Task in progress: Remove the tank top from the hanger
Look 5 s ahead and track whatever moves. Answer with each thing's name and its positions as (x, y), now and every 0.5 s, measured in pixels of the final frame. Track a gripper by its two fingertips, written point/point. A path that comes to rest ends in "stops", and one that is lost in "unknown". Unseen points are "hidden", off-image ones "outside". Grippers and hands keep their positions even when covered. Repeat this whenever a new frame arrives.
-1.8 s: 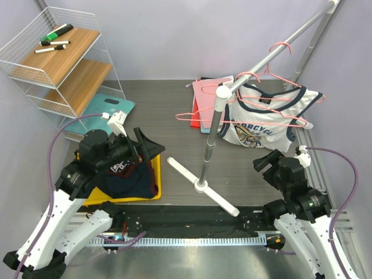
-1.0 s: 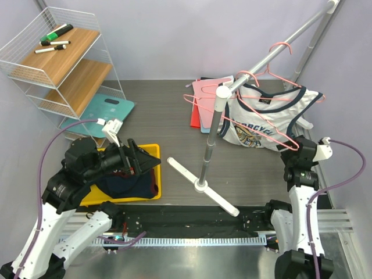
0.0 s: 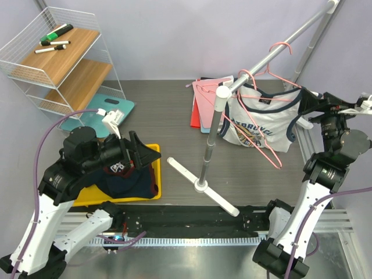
white tank top with navy trim: (265, 116) (265, 116) (264, 116) (260, 115) (257, 114) (256, 113) (253, 110) (248, 106) (247, 104) (246, 103) (246, 101)
pink wire hanger: (273, 85) (272, 85) (270, 84) (264, 82) (260, 82) (257, 82) (252, 80) (246, 74) (247, 72) (246, 71) (245, 68)
pink wire hanger: (239, 114) (239, 114) (239, 114) (239, 113) (239, 113) (237, 114) (238, 112) (239, 111) (238, 110) (235, 107) (233, 106)
robot's left gripper: (147, 149)/(161, 153) (151, 144)/(166, 147) (155, 142)/(169, 146) (157, 142)/(171, 145) (158, 141)/(172, 144) (158, 141)/(172, 144) (158, 141)/(171, 144) (156, 139)/(170, 142) (159, 125)/(173, 128) (161, 114)/(174, 117) (162, 114)/(175, 117)
robot's right gripper: (307, 90)/(327, 93) (294, 81)/(309, 75) (288, 91)/(305, 80) (287, 92)/(299, 84) (286, 94)/(291, 90) (286, 93)/(287, 92) (286, 84)/(287, 83) (275, 79)/(276, 78) (275, 83)/(276, 82) (270, 84)/(270, 83) (272, 78)/(273, 77)

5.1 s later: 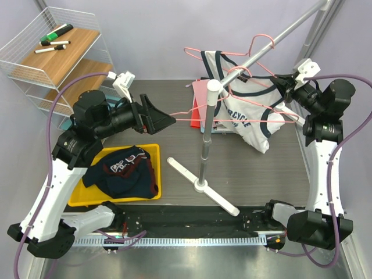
white tank top with navy trim: (246, 100) (247, 99) (250, 101) (249, 108) (242, 116) (239, 114) (237, 112) (236, 113) (236, 117) stops
pink wire hanger: (245, 67) (246, 62) (252, 63) (254, 79) (243, 96) (237, 93) (228, 85) (223, 85) (218, 87) (216, 88) (214, 91)
pink wire hanger: (233, 107) (238, 110) (241, 113) stops
robot's left gripper: (162, 116)/(175, 119) (161, 116)/(174, 119) (162, 116)/(175, 118) (162, 115)/(176, 118) (158, 112)/(174, 112) (160, 107)/(175, 102) (169, 80)/(180, 78) (181, 81)/(194, 81) (179, 79)/(192, 79) (179, 78)/(194, 78) (184, 77)/(187, 76)
robot's right gripper: (273, 77)/(274, 76) (273, 72)/(273, 72) (277, 81)/(277, 80) (273, 100)/(273, 100) (255, 113)/(256, 113) (250, 111)/(250, 111) (244, 104)/(245, 104) (240, 103)/(240, 102) (232, 102)/(232, 102) stops

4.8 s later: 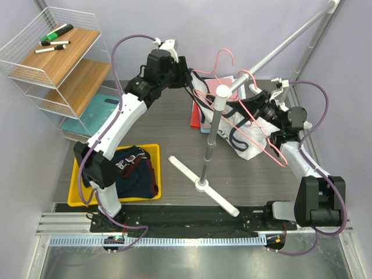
white tank top with navy trim: (236, 119) (232, 119) (226, 118) (221, 118) (220, 120) (219, 121) (219, 121) (218, 120) (216, 123) (223, 132) (227, 138)
pink wire hanger: (215, 89) (212, 94) (209, 97) (206, 98) (205, 99) stops
robot's left gripper: (182, 78)/(191, 78) (182, 77)/(182, 77) (168, 76)/(168, 76) (159, 74)/(159, 74) (157, 78)/(158, 78) (154, 83)/(157, 83) (143, 84)/(154, 82) (150, 82)/(150, 81) (152, 88)/(153, 87) (138, 97)/(151, 94) (144, 103)/(153, 102)
robot's right gripper: (231, 103)/(231, 103) (231, 106)/(231, 106) (231, 114)/(231, 113) stops

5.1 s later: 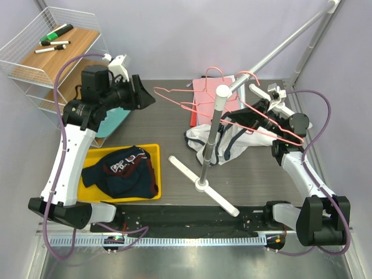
white tank top with navy trim: (227, 138) (227, 138) (227, 138) (228, 137) (230, 137) (231, 133) (232, 133) (232, 134) (233, 135) (234, 138) (234, 143)
pink wire hanger: (204, 101) (201, 103) (199, 103) (200, 106) (200, 108) (199, 104) (198, 104) (196, 104) (193, 99) (191, 91) (199, 77)
robot's left gripper: (145, 100)/(155, 100) (186, 88)/(194, 97) (184, 93)/(189, 99) (188, 97)/(189, 98) (187, 103)/(187, 103) (187, 95)/(187, 95) (187, 96)/(188, 97) (187, 99)/(188, 100) (185, 92)/(185, 93) (176, 89)/(177, 89) (185, 68)/(185, 68)
robot's right gripper: (230, 114)/(230, 113) (229, 114)/(229, 114) (229, 114)/(229, 113) (230, 112)/(230, 112) (234, 110)/(234, 110) (234, 114)/(235, 114) (235, 116)/(235, 115) (241, 108)/(241, 108) (255, 106)/(255, 105) (263, 113)/(264, 113) (265, 126)/(266, 126)

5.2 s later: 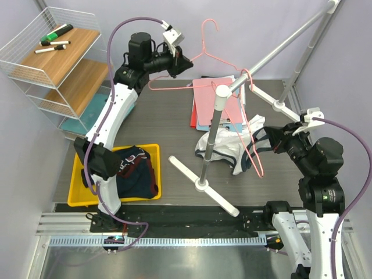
white tank top with navy trim: (235, 145) (236, 146) (236, 147) (236, 147) (236, 147) (236, 148) (237, 148) (237, 148) (242, 147) (255, 155) (267, 168)
pink wire hanger: (205, 71) (223, 62) (241, 84) (252, 91) (254, 91) (254, 97) (255, 97) (255, 98) stops
robot's left gripper: (193, 64)/(193, 64) (209, 57)/(209, 57) (227, 75)/(227, 76) (236, 79)/(236, 79) (240, 78)/(240, 78) (240, 87)/(240, 88) (235, 79)/(232, 85) (203, 44)/(202, 62) (174, 56)/(181, 70) (194, 128)/(191, 154) (235, 199)/(233, 238)
robot's right gripper: (267, 127)/(268, 127) (266, 132)/(267, 132) (267, 134)/(268, 134) (267, 137)/(268, 137) (265, 136)/(266, 136) (265, 135)/(266, 135) (267, 135)/(268, 135) (269, 132)/(270, 132) (275, 134)/(276, 134) (297, 137)/(298, 137) (312, 152)/(313, 152)

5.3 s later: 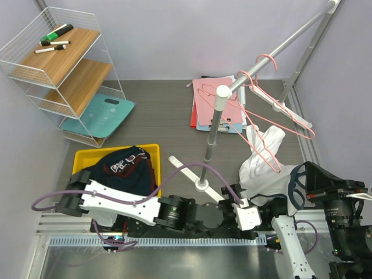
white tank top with navy trim: (269, 173) (271, 178) (272, 182) (273, 186) (242, 193) (214, 186) (175, 157) (142, 129) (116, 126) (99, 126) (95, 127)
robot's left gripper: (246, 191)/(255, 221) (248, 175)/(264, 199) (258, 180)/(273, 205) (265, 189)/(266, 190) (238, 186)/(238, 187) (192, 168)/(193, 168) (153, 135)/(153, 135) (127, 96)/(127, 96) (95, 97)/(95, 97) (74, 101)/(75, 101) (64, 99)/(65, 99)
robot's right gripper: (310, 161)/(311, 161) (312, 167)/(313, 167) (314, 171)/(315, 171) (318, 175)/(319, 175) (314, 169)/(323, 169) (302, 158)/(312, 159) (300, 155)/(310, 156) (296, 153)/(307, 154) (282, 146)/(292, 146) (276, 143)/(286, 143) (273, 141)/(283, 141)

